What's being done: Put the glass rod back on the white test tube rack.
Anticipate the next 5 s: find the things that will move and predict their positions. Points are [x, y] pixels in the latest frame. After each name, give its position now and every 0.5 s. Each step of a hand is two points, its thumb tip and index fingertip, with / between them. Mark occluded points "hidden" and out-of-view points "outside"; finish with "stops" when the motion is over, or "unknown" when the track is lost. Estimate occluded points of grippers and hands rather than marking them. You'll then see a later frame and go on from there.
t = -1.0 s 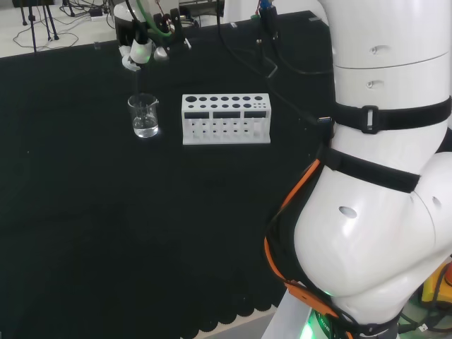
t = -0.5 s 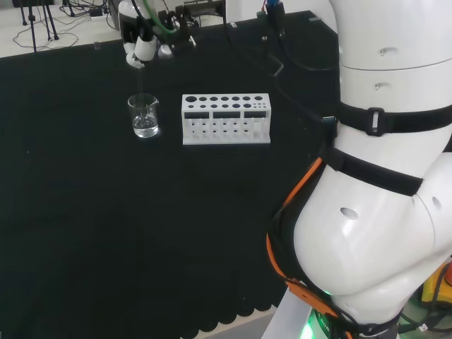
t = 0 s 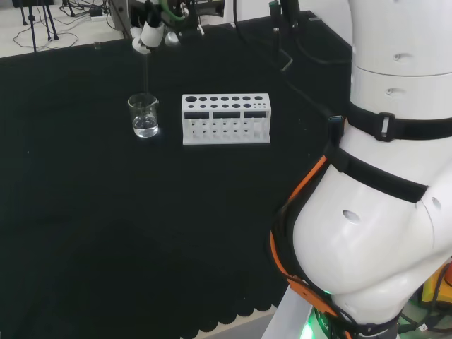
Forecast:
glass rod: [145, 71] [159, 51] [180, 39] [205, 31] [218, 27] [222, 27] [226, 27] [225, 34] [224, 42] [219, 48] [216, 49]
five-fingered robot hand: [143, 51]/[137, 37] [157, 29]/[152, 13] [177, 17]/[174, 3] [203, 9]/[200, 0] [216, 5]/[213, 0] [221, 4]/[217, 0] [226, 3]/[222, 0] [225, 10]/[221, 1] [224, 19]/[219, 5] [218, 26]/[214, 10] [215, 27]/[211, 11]

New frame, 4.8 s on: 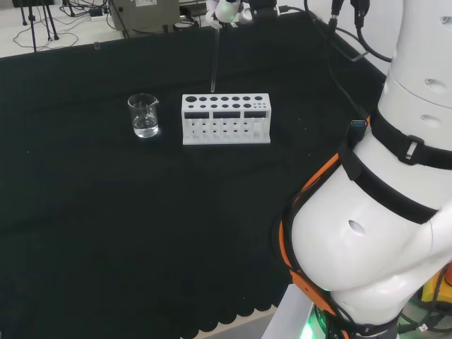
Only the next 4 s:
glass rod: [216, 48] [216, 52] [216, 55] [217, 63] [219, 71] [218, 77] [217, 81] [214, 82] [210, 82]
five-fingered robot hand: [215, 25]/[211, 10] [215, 29]/[212, 13] [215, 32]/[212, 16] [215, 40]/[213, 25] [219, 49]/[215, 34] [217, 56]/[214, 42] [217, 60]/[212, 45] [218, 60]/[210, 42] [220, 59]/[206, 31]

